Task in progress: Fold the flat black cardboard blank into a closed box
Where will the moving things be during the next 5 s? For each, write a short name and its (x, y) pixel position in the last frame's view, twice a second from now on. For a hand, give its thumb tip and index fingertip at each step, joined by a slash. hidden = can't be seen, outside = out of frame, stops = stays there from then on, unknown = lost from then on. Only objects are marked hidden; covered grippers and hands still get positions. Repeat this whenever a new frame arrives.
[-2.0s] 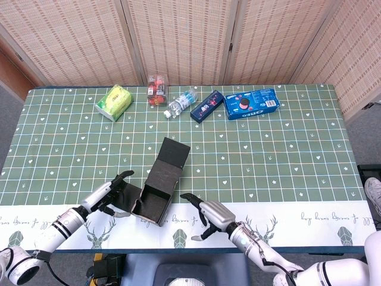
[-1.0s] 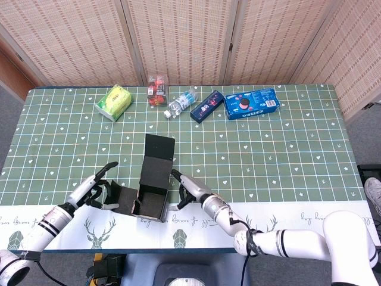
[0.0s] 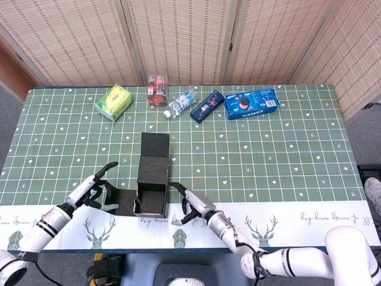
black cardboard box: (148, 181) (148, 181) (151, 173) (161, 158) (167, 153) (166, 159) (162, 163) (161, 167) (162, 169) stops
left robot hand: (118, 206)/(118, 163) (115, 205)/(114, 162) (106, 196)/(100, 153) (99, 183)/(86, 141) (109, 179)/(96, 137) (127, 182)/(118, 133) (131, 183)/(120, 133) (138, 195)/(143, 155) (140, 198)/(151, 174) (142, 199)/(155, 185) (143, 202)/(155, 191)
right robot hand: (172, 223)/(170, 184) (164, 221)/(167, 183) (163, 210)/(170, 178) (170, 198)/(185, 165) (174, 195)/(191, 161) (168, 201)/(183, 167) (167, 206)/(180, 172) (168, 212)/(179, 175) (169, 213)/(179, 177) stops

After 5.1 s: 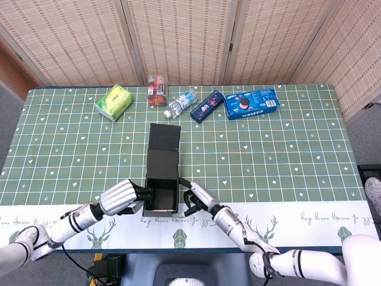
black cardboard box: (163, 172) (163, 174) (161, 173) (161, 167) (158, 168) (159, 169) (159, 169) (159, 169) (159, 169) (158, 167) (159, 163)
left robot hand: (143, 203)/(155, 192) (145, 207)/(155, 197) (144, 213)/(157, 193) (129, 206)/(147, 174) (116, 202)/(128, 161) (125, 206)/(129, 165) (139, 212)/(136, 173) (150, 210)/(145, 173) (157, 209)/(147, 174) (157, 207)/(146, 175) (152, 207)/(145, 170)
right robot hand: (172, 215)/(179, 179) (177, 215)/(180, 180) (179, 210)/(178, 178) (177, 204)/(177, 172) (177, 208)/(175, 170) (192, 201)/(192, 159) (214, 187)/(218, 138) (219, 186)/(223, 138) (223, 184)/(227, 138) (223, 184)/(227, 146) (211, 177)/(215, 147)

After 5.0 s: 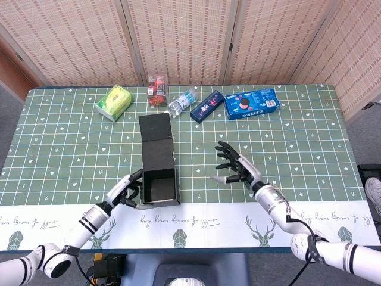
black cardboard box: (159, 163) (171, 169) (172, 171) (177, 180) (175, 198) (173, 204) (174, 199) (173, 195) (171, 192) stops
left robot hand: (152, 207)/(145, 170) (159, 215)/(153, 175) (159, 218)/(154, 176) (163, 224)/(160, 182) (163, 222)/(163, 183) (156, 213)/(171, 178) (158, 207)/(166, 172) (158, 204)/(162, 169) (157, 201)/(158, 169) (158, 206)/(158, 170) (148, 204)/(151, 165)
right robot hand: (211, 177)/(215, 147) (193, 171)/(193, 144) (191, 172)/(189, 145) (192, 170)/(186, 140) (177, 176)/(162, 140) (161, 188)/(154, 154) (164, 195)/(155, 161) (168, 199)/(155, 168) (176, 199)/(158, 166) (179, 199)/(162, 169) (180, 198)/(162, 175)

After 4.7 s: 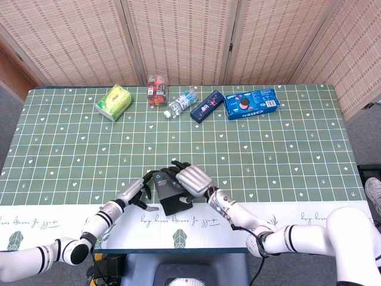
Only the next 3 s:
black cardboard box: (173, 191) (171, 189) (171, 185) (170, 183) (172, 185) stops
left robot hand: (158, 209)/(158, 171) (141, 201)/(146, 160) (126, 186)/(126, 147) (117, 178)/(115, 139) (112, 175)/(109, 135) (90, 174)/(83, 132) (53, 195)/(42, 154)
right robot hand: (180, 199)/(162, 170) (180, 197)/(162, 178) (181, 196)/(165, 180) (182, 195)/(167, 182) (188, 193)/(170, 179) (224, 182)/(211, 160) (292, 191)/(286, 165)

